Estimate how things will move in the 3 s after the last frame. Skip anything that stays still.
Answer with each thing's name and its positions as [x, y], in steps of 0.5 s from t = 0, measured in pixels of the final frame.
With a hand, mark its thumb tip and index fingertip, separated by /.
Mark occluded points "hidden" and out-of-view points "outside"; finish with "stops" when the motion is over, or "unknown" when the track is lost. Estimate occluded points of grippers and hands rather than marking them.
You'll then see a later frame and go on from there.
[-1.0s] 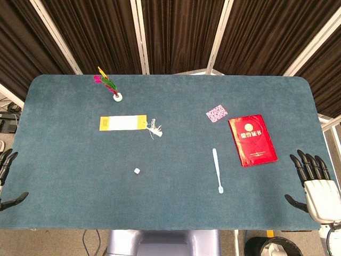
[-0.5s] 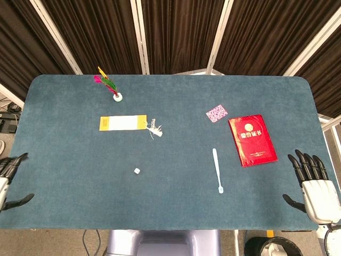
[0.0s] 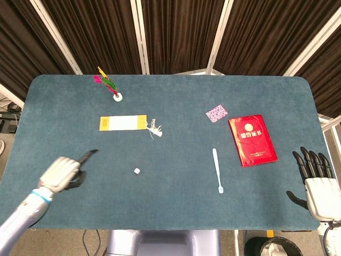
left robot hand: [84, 172]/[97, 150] [119, 181]/[134, 167] [123, 183]/[137, 170] [122, 182]/[135, 169] [116, 177]/[129, 163] [93, 169]/[98, 144] [67, 167]/[60, 127]
right robot hand: [287, 192]/[294, 152] [293, 189]/[300, 149] [293, 188]/[301, 148] [294, 188]/[302, 148] [293, 188]/[302, 148] stops

